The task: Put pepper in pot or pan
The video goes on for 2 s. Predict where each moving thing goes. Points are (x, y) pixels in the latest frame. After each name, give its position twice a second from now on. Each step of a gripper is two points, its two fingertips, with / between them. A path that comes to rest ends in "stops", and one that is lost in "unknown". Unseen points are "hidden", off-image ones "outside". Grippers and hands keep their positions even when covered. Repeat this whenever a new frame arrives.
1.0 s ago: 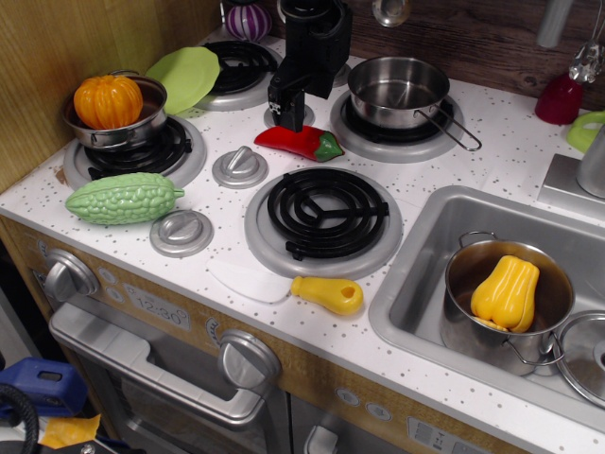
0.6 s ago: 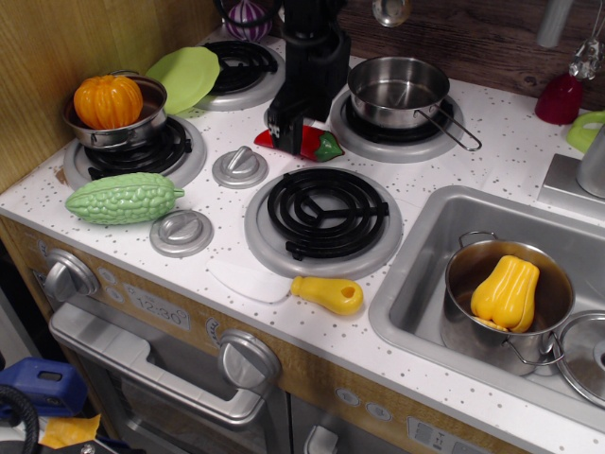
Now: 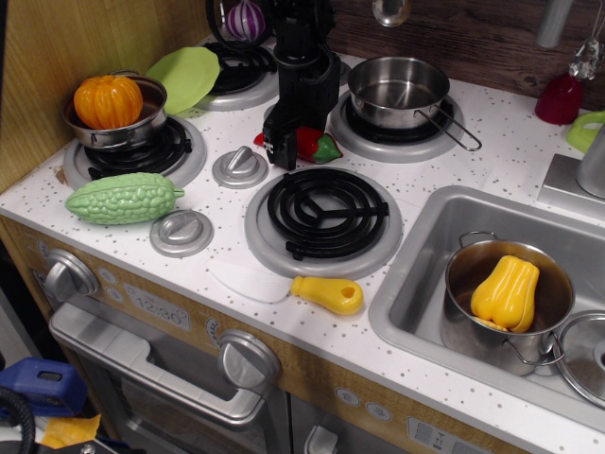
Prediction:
red chili pepper: (301, 144) (297, 143) (314, 112) (335, 68) (360, 46)
black robot gripper: (285, 167)/(314, 132) (286, 163)/(307, 138) (303, 132)/(322, 109) (323, 89)/(345, 65) (348, 73)/(371, 45)

